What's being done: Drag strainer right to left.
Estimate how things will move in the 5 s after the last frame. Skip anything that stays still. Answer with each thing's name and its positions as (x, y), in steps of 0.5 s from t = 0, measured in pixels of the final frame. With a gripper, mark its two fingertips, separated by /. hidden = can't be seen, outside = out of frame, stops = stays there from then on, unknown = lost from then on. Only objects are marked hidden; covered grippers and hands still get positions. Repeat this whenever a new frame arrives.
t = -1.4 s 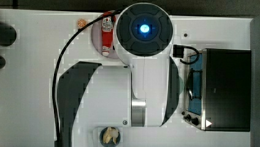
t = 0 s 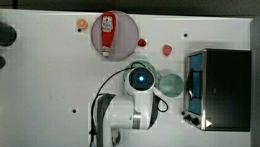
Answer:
green oval strainer: (140, 88) (140, 88) (140, 88) (131, 87) (114, 86) (98, 85) (88, 84) (74, 85) (58, 87) (52, 88) (48, 88)
gripper: (136, 105)/(132, 86) (132, 102)/(130, 85) (130, 100)/(129, 84) (119, 102)/(118, 86) (102, 99)/(100, 83) (91, 97)/(90, 81) (76, 94)/(75, 78) (61, 96)/(61, 79) (47, 97)/(48, 81) (38, 99)/(39, 82) (52, 105)/(48, 88)

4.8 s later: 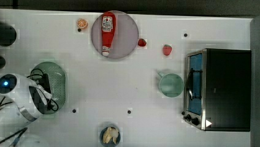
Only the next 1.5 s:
gripper: (49, 105)/(47, 89) (60, 88)/(49, 68) (182, 84)/(167, 54) (207, 102)/(195, 75)

